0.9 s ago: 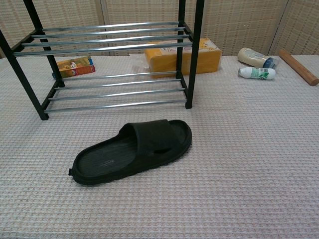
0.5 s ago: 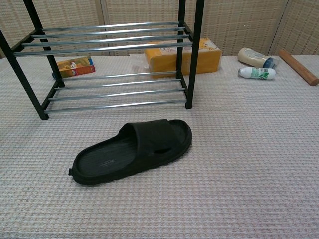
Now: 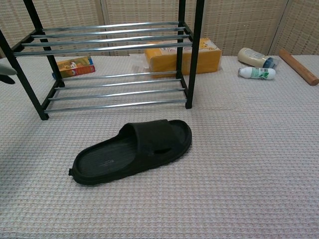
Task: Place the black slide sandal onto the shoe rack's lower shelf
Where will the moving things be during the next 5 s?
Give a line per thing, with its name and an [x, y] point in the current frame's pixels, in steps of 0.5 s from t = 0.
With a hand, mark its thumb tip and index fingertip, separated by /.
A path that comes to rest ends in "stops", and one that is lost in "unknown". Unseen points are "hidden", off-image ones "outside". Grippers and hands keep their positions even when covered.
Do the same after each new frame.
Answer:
black slide sandal: [133, 151] [133, 151] [133, 151] [133, 151] [134, 149] [136, 143] [130, 128] [119, 111] [107, 98] [95, 90] [93, 89]
left robot hand: [0, 142]/[17, 73] [58, 171]/[95, 102] [81, 186]/[114, 123] [98, 182]/[125, 122] [107, 183]/[130, 122] [115, 174]/[125, 134] [111, 158]/[113, 128] [105, 139]/[102, 114] [100, 122]/[94, 101] [94, 111]/[85, 92] [94, 108]/[80, 77]

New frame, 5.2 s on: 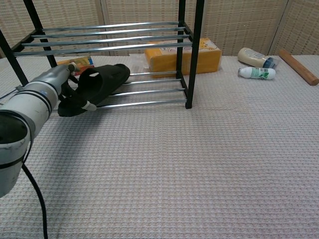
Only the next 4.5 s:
black slide sandal: [95, 89] [100, 92] [100, 92] [100, 92] [100, 92] [100, 92] [105, 91] [111, 89] [115, 88] [115, 87]
left robot hand: [96, 109]/[80, 69] [101, 108]/[86, 65] [98, 108]/[91, 61] [75, 123]/[79, 72] [45, 139]/[57, 97] [39, 147]/[53, 108] [58, 146]/[71, 110] [80, 145]/[93, 108] [103, 141]/[114, 104] [92, 133]/[102, 92]

